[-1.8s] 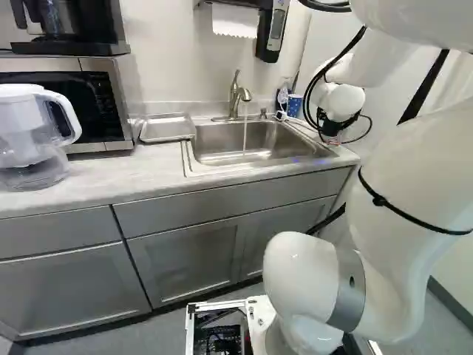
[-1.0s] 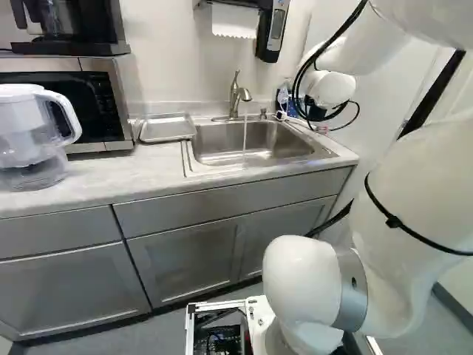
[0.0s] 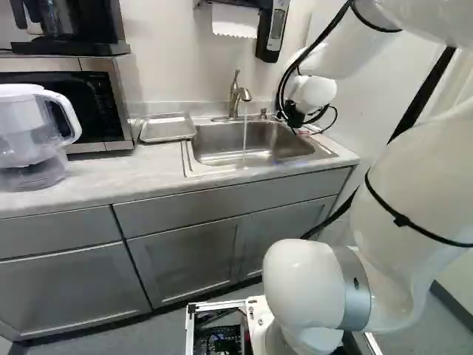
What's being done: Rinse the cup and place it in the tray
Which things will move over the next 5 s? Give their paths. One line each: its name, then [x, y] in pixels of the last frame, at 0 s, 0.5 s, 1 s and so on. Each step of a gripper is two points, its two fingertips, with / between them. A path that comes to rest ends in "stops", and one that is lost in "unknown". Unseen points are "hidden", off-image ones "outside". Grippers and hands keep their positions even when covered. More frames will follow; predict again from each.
dark navy cup: [297, 111] [290, 121] [282, 125] [277, 130] [269, 134] [259, 136] [253, 136] [248, 135] stops
robot gripper: [287, 109]/[306, 105] [280, 118]/[299, 115] [271, 124]/[290, 120] [266, 128]/[286, 125] [258, 132]/[278, 129] [248, 135]/[268, 130] [243, 134]/[262, 130] [238, 132]/[258, 129] stops

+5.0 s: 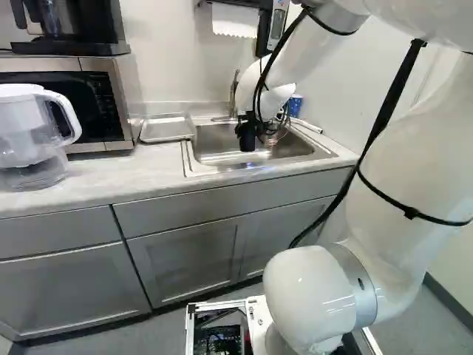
dark navy cup: [248, 133] [248, 133] [248, 133] [248, 133] [248, 133] [248, 133] [248, 133] [248, 133] [243, 130] [236, 126] [230, 121]
robot gripper: [236, 130]/[257, 127] [236, 131]/[257, 127] [236, 131]/[257, 127] [236, 131]/[257, 127] [236, 131]/[257, 127] [236, 131]/[257, 127] [236, 131]/[257, 127] [236, 131]/[257, 127] [231, 128]/[252, 124] [225, 124]/[246, 120] [219, 119]/[240, 114]

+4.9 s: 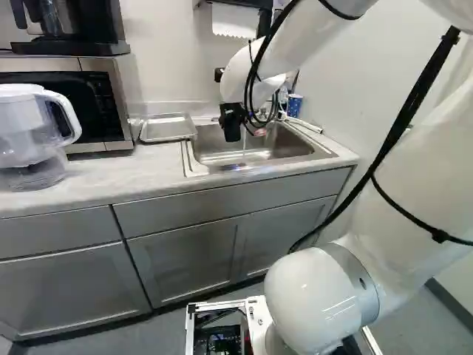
dark navy cup: [231, 123] [226, 114] [221, 106] [216, 97] [214, 94] stops
robot gripper: [220, 121]/[241, 116] [215, 112]/[236, 107] [209, 103]/[230, 99] [204, 94]/[226, 90] [202, 90]/[224, 87] [202, 88]/[224, 88] [202, 87]/[224, 90] [204, 85]/[223, 93] [206, 84]/[222, 96] [208, 82]/[220, 99] [211, 81]/[217, 102]

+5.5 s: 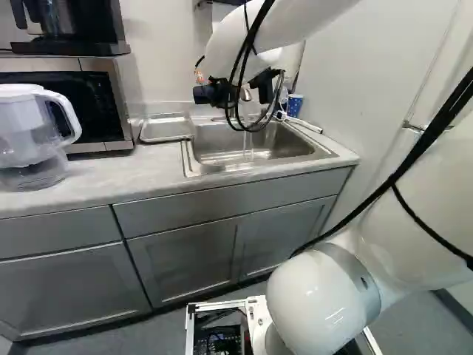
robot gripper: [214, 81]/[215, 103] [217, 81]/[214, 103] [217, 81]/[213, 103] [217, 81]/[213, 103] [217, 81]/[213, 103] [216, 81]/[214, 103] [214, 81]/[216, 102] [210, 82]/[218, 100] [206, 83]/[221, 98] [203, 84]/[222, 95] [202, 85]/[223, 92]

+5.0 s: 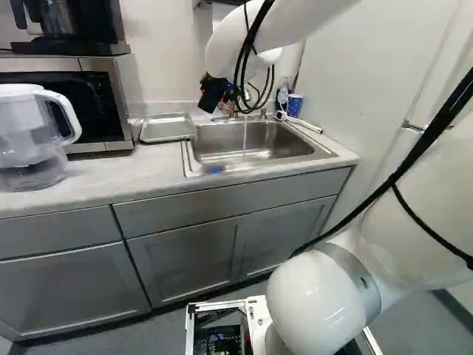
dark navy cup: [212, 93] [213, 93] [208, 93] [203, 92] [196, 93] [186, 96] [176, 100] [177, 108] [177, 113] stops
robot gripper: [202, 85]/[223, 92] [201, 87]/[224, 89] [196, 87]/[219, 88] [191, 88]/[213, 87] [184, 90]/[206, 87] [174, 94]/[196, 91] [165, 98]/[186, 94] [166, 107]/[187, 103] [164, 111]/[189, 107] [159, 112]/[191, 107] [157, 111]/[191, 106]

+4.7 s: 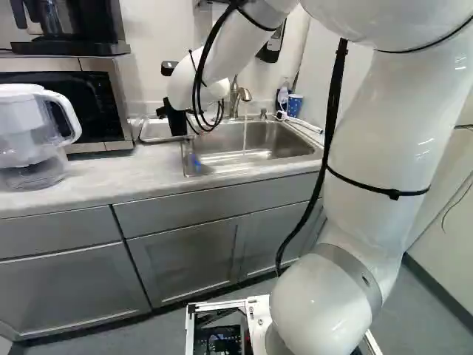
robot gripper: [157, 112]/[191, 107] [157, 108]/[191, 103] [156, 99]/[191, 93] [156, 89]/[192, 84] [166, 81]/[202, 77] [176, 74]/[211, 69] [187, 69]/[222, 64] [200, 67]/[234, 62] [206, 58]/[241, 55] stops

